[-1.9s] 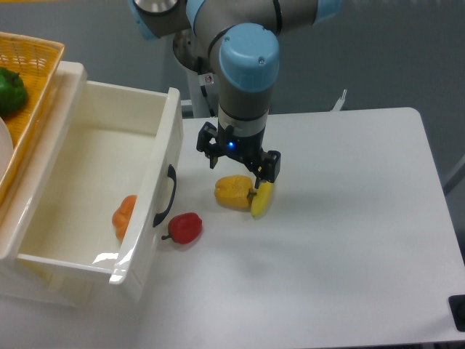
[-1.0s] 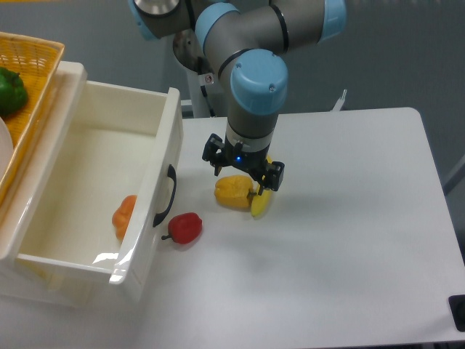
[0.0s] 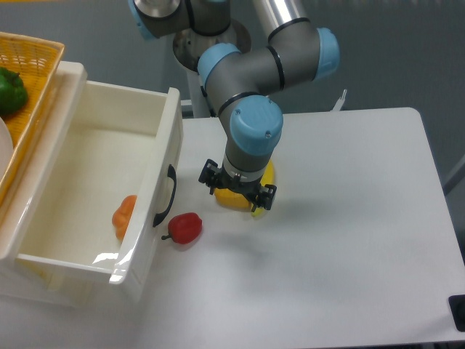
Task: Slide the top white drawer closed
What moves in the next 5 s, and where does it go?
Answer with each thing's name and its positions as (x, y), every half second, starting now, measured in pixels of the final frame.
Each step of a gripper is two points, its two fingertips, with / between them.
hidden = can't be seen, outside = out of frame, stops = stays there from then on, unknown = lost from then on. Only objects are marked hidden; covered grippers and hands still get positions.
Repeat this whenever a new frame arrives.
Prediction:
white drawer with black handle: (105, 186) (105, 186) (105, 186) (105, 186) (105, 186) (104, 185) (101, 184) (93, 182) (83, 180) (74, 179) (64, 177)
orange toy food: (127, 217) (127, 217) (127, 217) (127, 217) (127, 217) (126, 216) (123, 215) (115, 214) (106, 211) (96, 210) (86, 208)
gripper: (253, 206)/(215, 190) (250, 215)/(210, 204) (241, 224)/(202, 214) (233, 227)/(195, 216) (226, 227)/(188, 216) (224, 226)/(186, 215) (219, 226)/(181, 214) (211, 225)/(172, 211) (202, 223)/(163, 209) (194, 223)/(155, 208) (183, 221)/(144, 206)

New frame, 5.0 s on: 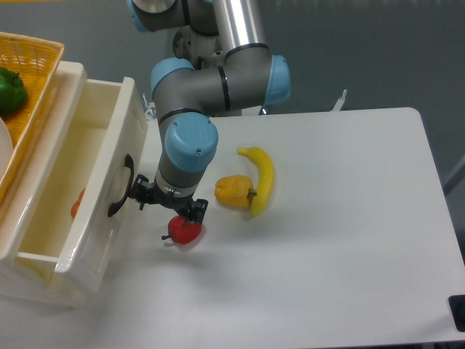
white drawer with black handle: (64, 177) (54, 175) (45, 174) (40, 174) (34, 173) (32, 173) stops
orange toy food: (86, 208) (76, 207) (70, 206) hidden hidden hidden hidden hidden hidden hidden hidden
gripper: (183, 221)/(144, 206) (173, 221)/(134, 205) (165, 221)/(127, 204) (161, 221)/(122, 204) (153, 221)/(115, 203) (151, 221)/(113, 203) (151, 221)/(113, 202) (149, 220)/(112, 201) (149, 220)/(111, 201) (180, 223)/(141, 206) (227, 220)/(187, 204)

